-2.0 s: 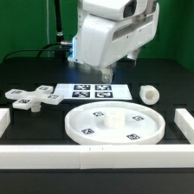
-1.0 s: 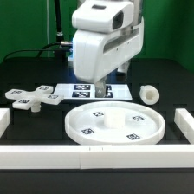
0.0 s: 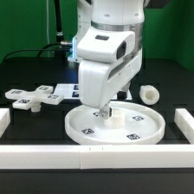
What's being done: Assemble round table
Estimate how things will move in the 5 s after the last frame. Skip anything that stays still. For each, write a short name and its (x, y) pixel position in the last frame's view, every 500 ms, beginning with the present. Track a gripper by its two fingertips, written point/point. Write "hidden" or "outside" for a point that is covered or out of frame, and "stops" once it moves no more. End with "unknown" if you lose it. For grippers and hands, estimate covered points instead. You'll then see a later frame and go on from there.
white round tabletop: (115, 124) (115, 124) (114, 125) (116, 125) (126, 126) (132, 127) stops
gripper: (107, 117)/(120, 102) (106, 127)/(119, 112) (110, 128)/(118, 118) (110, 128)/(118, 118) (123, 130)/(130, 119) (129, 130)/(136, 120) (127, 133)/(137, 117) (119, 106)/(133, 94) (114, 91)/(133, 83) (116, 87)/(143, 83) (133, 88)/(162, 88)

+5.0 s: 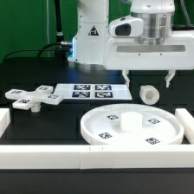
white cylindrical table leg: (149, 95) (149, 95) (149, 95) (149, 95) (149, 95) (148, 95) (148, 95) (148, 84) (148, 74) (146, 73) (144, 74)
gripper: (133, 88)/(162, 88) (133, 87)/(162, 87) (134, 87)/(163, 87) (136, 90)/(163, 90) (134, 95)/(161, 95) (134, 98)/(160, 98) (139, 98)/(155, 98) (136, 75)/(153, 73) (138, 75)/(156, 73) (139, 65)/(159, 62) (137, 72)/(157, 69)

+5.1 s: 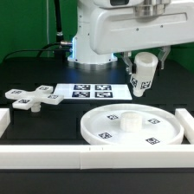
white cylindrical table leg: (144, 74) (136, 81) (133, 86) (134, 89) (136, 91) (135, 94) (132, 97) (129, 98) stops
gripper: (135, 73)/(155, 70) (129, 75)/(149, 74) (124, 81)/(143, 80) (125, 83)/(145, 83) (127, 85)/(147, 85) (128, 89)/(147, 88) (123, 93)/(145, 92) (117, 91)/(147, 89) (113, 78)/(145, 77) (116, 82)/(147, 78) (118, 87)/(148, 82)

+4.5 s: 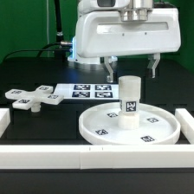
gripper: (116, 82)/(147, 78) (118, 87)/(148, 82) (111, 91)/(141, 86) (119, 90)/(137, 87) (120, 90)/(140, 87) (121, 88)/(141, 90) (125, 88)/(141, 91) (119, 88)/(149, 91) (117, 90)/(151, 89) (117, 92)/(149, 87) (125, 94)/(144, 85)

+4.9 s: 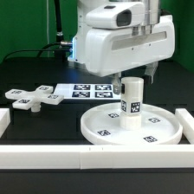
gripper: (122, 93)/(145, 85) (128, 95)/(139, 85) (136, 96)/(134, 86) (139, 96)/(129, 86) (136, 94)/(130, 88) (131, 94)/(134, 87) (128, 93)/(138, 88) (124, 92)/(142, 89) (123, 92)/(143, 90) (121, 91)/(143, 92) (123, 90)/(142, 93)

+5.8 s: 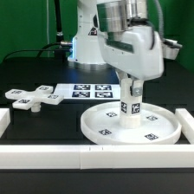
gripper: (126, 90)/(136, 95) (129, 90)/(131, 96) (131, 88)/(138, 97) (124, 90)/(147, 95) (121, 91)/(153, 92) (119, 93)/(154, 90) (121, 94)/(153, 88) (127, 96)/(148, 88) (128, 97)/(138, 87) (129, 97)/(132, 87) (129, 95)/(132, 89)

